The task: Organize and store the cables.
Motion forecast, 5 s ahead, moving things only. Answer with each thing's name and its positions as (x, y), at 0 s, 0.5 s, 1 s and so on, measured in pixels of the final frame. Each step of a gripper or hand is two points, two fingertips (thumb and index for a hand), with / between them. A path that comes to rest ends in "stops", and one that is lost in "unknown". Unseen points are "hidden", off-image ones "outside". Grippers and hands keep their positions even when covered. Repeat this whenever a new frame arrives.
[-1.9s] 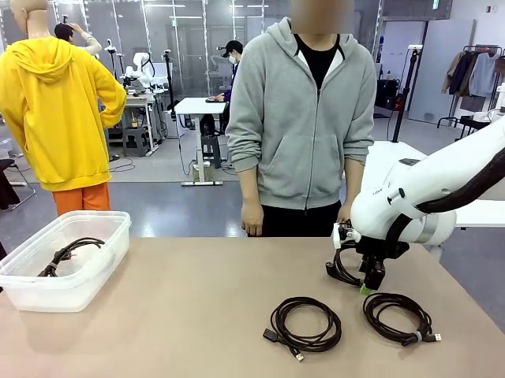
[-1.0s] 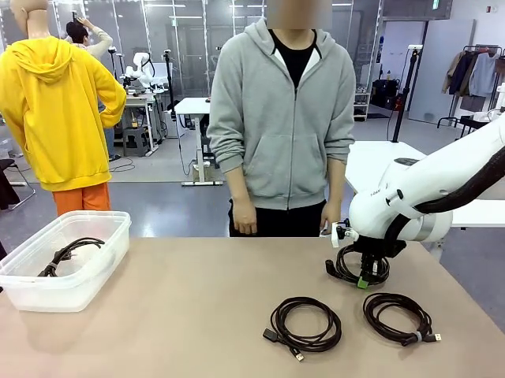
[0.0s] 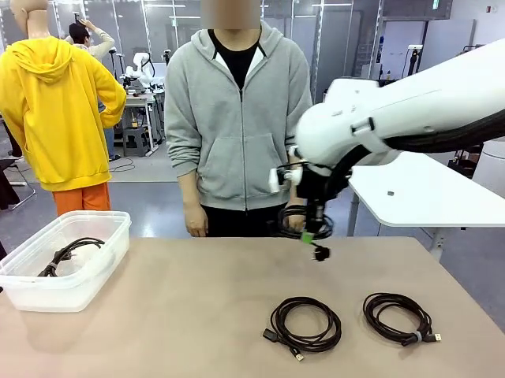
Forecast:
coiled black power cable: (303, 226) (241, 244) (223, 269) (223, 284) stops
coiled black USB cable: (305, 326) (305, 326) (305, 326) (312, 292) (302, 245) (292, 198) (288, 164) (292, 162) (301, 158) (310, 151) (309, 146)
hand on the left: (207, 229)/(203, 237) (200, 224)/(198, 233) (224, 211)/(222, 220) (241, 211)/(238, 220) (247, 208)/(248, 217) (254, 204)/(258, 213) (265, 170)/(273, 185) (282, 157)/(290, 171) (299, 156)/(306, 165) (309, 150)/(315, 158) (312, 138)/(318, 150)
hand on the right: (287, 221)/(290, 231) (311, 218)/(316, 228) (307, 266)/(315, 282) (305, 270)/(312, 278) (304, 224)/(307, 233) (304, 177)/(302, 187) (303, 147)/(299, 156) (306, 154)/(303, 163) (313, 153)/(312, 163) (317, 145)/(319, 154) (319, 141)/(321, 150)
robot's left gripper: outside outside outside outside outside outside outside outside outside outside/(17, 246) (100, 290)/(113, 256)
robot's right gripper: (304, 237)/(304, 241) (245, 255)/(244, 259) (225, 277)/(225, 285) (224, 267)/(223, 283) (232, 248)/(227, 270) (284, 220)/(277, 236) (382, 225)/(382, 240) (485, 230)/(489, 246) (503, 236)/outside (503, 235)/outside (503, 235)/outside

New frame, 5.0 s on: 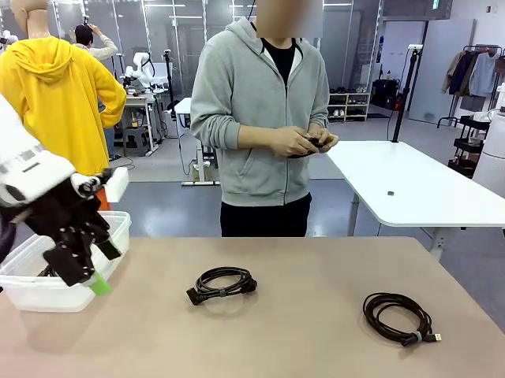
coiled black power cable: (223, 284) (223, 284) (223, 284) (223, 284) (223, 284) (223, 284) (223, 284) (223, 284) (223, 280) (216, 257) (210, 234)
coiled black USB cable: (309, 146) (306, 146) (297, 147) (300, 145) (302, 142) (304, 139) (299, 142) (306, 143) (339, 146) (344, 148) (350, 150)
hand on the left: (312, 138)/(318, 150) (309, 142)/(312, 151) (300, 143)/(302, 150) (302, 139)/(304, 146) (304, 135)/(306, 143) (306, 132)/(309, 139) (303, 135)/(305, 141) (316, 140)/(320, 146) (360, 156)/(364, 162) (363, 160)/(366, 166) (366, 164)/(368, 171)
hand on the right: (319, 141)/(321, 150) (316, 143)/(316, 150) (305, 143)/(308, 150) (309, 139)/(309, 146) (314, 135)/(310, 142) (319, 131)/(311, 138) (312, 135)/(307, 142) (319, 138)/(318, 145) (353, 140)/(350, 147) (359, 142)/(354, 148) (364, 143)/(359, 149)
robot's left gripper: (100, 290)/(113, 256) (98, 285)/(113, 251) (123, 288)/(134, 255) (198, 287)/(199, 259) (213, 292)/(211, 267) (219, 296)/(217, 273) (225, 306)/(224, 291) (227, 306)/(227, 298) (227, 292)/(227, 290) (212, 231)/(213, 229) (203, 224)/(204, 223)

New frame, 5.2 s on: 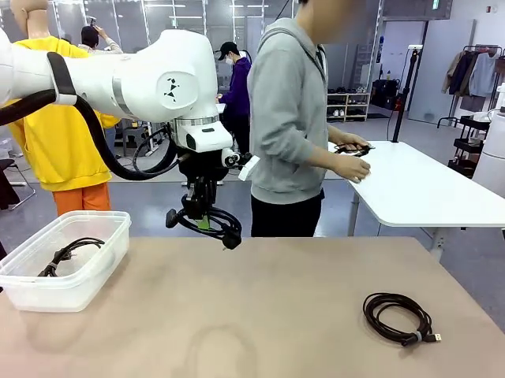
coiled black power cable: (207, 224) (137, 210) (79, 205) (70, 238) (67, 249) (63, 255) (64, 261) stops
coiled black USB cable: (353, 150) (319, 156) (286, 161) (252, 165) (249, 162) (266, 156) (284, 148) (290, 149) (293, 151) (290, 151) (286, 152)
hand on the left: (367, 165)/(369, 172) (334, 150)/(336, 158) (300, 138)/(302, 147) (259, 145)/(262, 154) (257, 146)/(257, 155) (271, 148)/(271, 159) (284, 148)/(281, 156) (291, 152)/(288, 160) (293, 153)/(291, 161) (291, 154)/(288, 162) (287, 155)/(284, 163)
hand on the right: (366, 144)/(361, 150) (332, 144)/(329, 152) (297, 144)/(297, 154) (260, 145)/(261, 154) (259, 145)/(261, 154) (274, 146)/(273, 155) (287, 146)/(286, 154) (295, 150)/(294, 157) (297, 152)/(295, 159) (294, 153)/(292, 161) (290, 153)/(289, 161)
robot's left gripper: (204, 226)/(205, 225) (140, 193)/(141, 191) (70, 210)/(72, 208) (60, 244)/(61, 242) (61, 255)/(68, 245) (51, 250)/(65, 232) (47, 241)/(62, 221) (47, 241)/(62, 221) (47, 242)/(62, 221) (47, 242)/(62, 221) (6, 216)/(18, 197)

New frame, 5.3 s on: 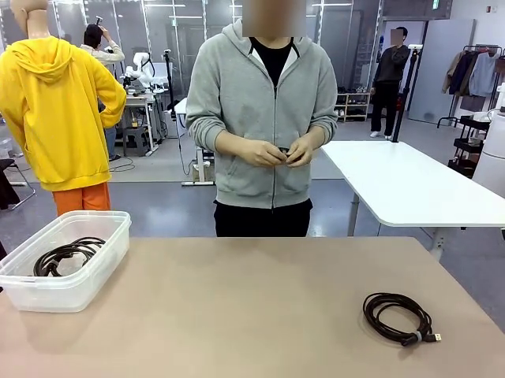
coiled black USB cable: (398, 319) (398, 319) (398, 319) (398, 319) (398, 319) (398, 319) (398, 319) (398, 315) (398, 310) (395, 299) (379, 265)
hand on the left: (285, 156)/(281, 163) (284, 157)/(282, 163) (281, 156)/(286, 162) (282, 154)/(287, 162) (285, 156)/(289, 164) (286, 156)/(288, 164) (285, 153)/(285, 161) (285, 153)/(285, 161) (286, 153)/(286, 162) (288, 155)/(287, 164) (293, 165)/(290, 175)
hand on the right: (288, 153)/(287, 161) (288, 154)/(290, 163) (287, 156)/(290, 163) (288, 157)/(291, 164) (289, 155)/(290, 162) (290, 154)/(290, 161) (287, 151)/(287, 158) (287, 151)/(287, 158) (289, 153)/(289, 159) (291, 155)/(291, 161) (297, 163)/(297, 170)
robot's right gripper: (502, 236)/outside (502, 236)/outside (502, 236)/outside (496, 245)/outside (445, 276)/(470, 313) (424, 314)/(448, 348) (413, 312)/(432, 346) (412, 333)/(422, 351) (408, 329)/(414, 340) (410, 319)/(414, 325) (388, 284)/(391, 290)

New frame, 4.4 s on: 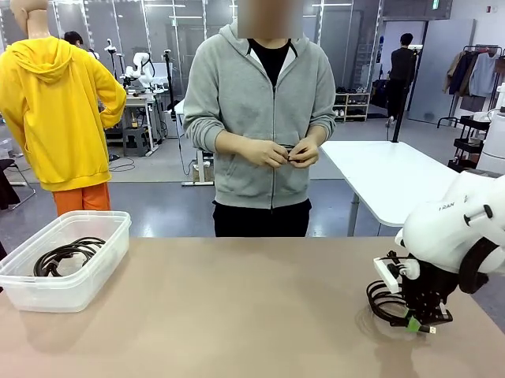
coiled black USB cable: (286, 152) (291, 157) (310, 186) (339, 218) (366, 266) (382, 293) (385, 297) stops
coiled black USB cable: (398, 306) (382, 272) (302, 274) (247, 292) (236, 305) (235, 309) stops
hand on the left: (287, 154)/(286, 162) (292, 163)/(289, 173) (287, 180)/(284, 191) (241, 206)/(236, 215) (234, 207)/(230, 215) (228, 211)/(225, 219) (228, 226)/(223, 235) (226, 234)/(222, 243) (225, 232)/(221, 240) (238, 226)/(234, 234) (240, 221)/(236, 230)
hand on the right: (290, 154)/(290, 159) (296, 161)/(296, 168) (314, 177)/(313, 186) (336, 201)/(339, 210) (355, 244)/(362, 251) (347, 251)/(355, 258) (320, 219)/(323, 227) (308, 205)/(309, 215) (314, 216)/(315, 225) (327, 226)/(329, 234) (328, 229)/(330, 237)
robot's left gripper: outside outside outside outside outside outside outside outside/(30, 176) (93, 236)/(118, 214) (137, 260)/(153, 237) (130, 253)/(145, 231)
robot's right gripper: (409, 323)/(413, 330) (399, 290)/(403, 297) (313, 284)/(315, 290) (241, 307)/(241, 313) (235, 307)/(230, 331) (243, 284)/(236, 310) (293, 250)/(285, 275) (381, 242)/(385, 271) (494, 243)/outside outside outside

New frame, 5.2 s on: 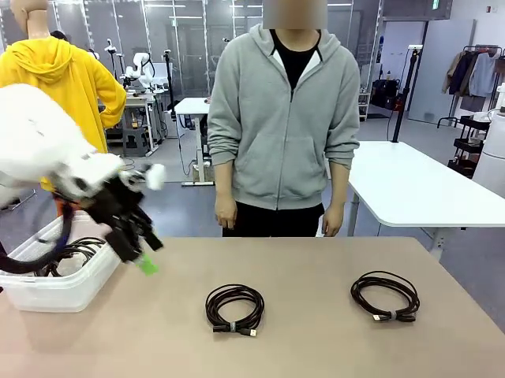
coiled black USB cable: (235, 309) (235, 309) (235, 309) (235, 310) (234, 309) (229, 295) (207, 252) (197, 230) (185, 221) (85, 202) (76, 230)
hand on the left: (235, 220)/(232, 228) (199, 215)/(196, 224) (170, 217)/(167, 227) (181, 221)/(178, 230) (191, 224)/(189, 234) (201, 227)/(198, 235) (205, 228)/(202, 235) stops
hand on the right: (324, 230)/(327, 237) (282, 229)/(286, 236) (263, 228)/(267, 235) (272, 228)/(275, 236) (280, 229)/(283, 236) (285, 229)/(288, 236) stops
robot's left gripper: (154, 270)/(163, 248) (229, 310)/(227, 284) (234, 328)/(232, 301) (235, 337)/(232, 319) (233, 329)/(232, 319) (235, 324)/(234, 320) (195, 260)/(198, 256) (183, 245)/(186, 241) (168, 234)/(172, 230) (65, 218)/(72, 214) (55, 245)/(61, 241)

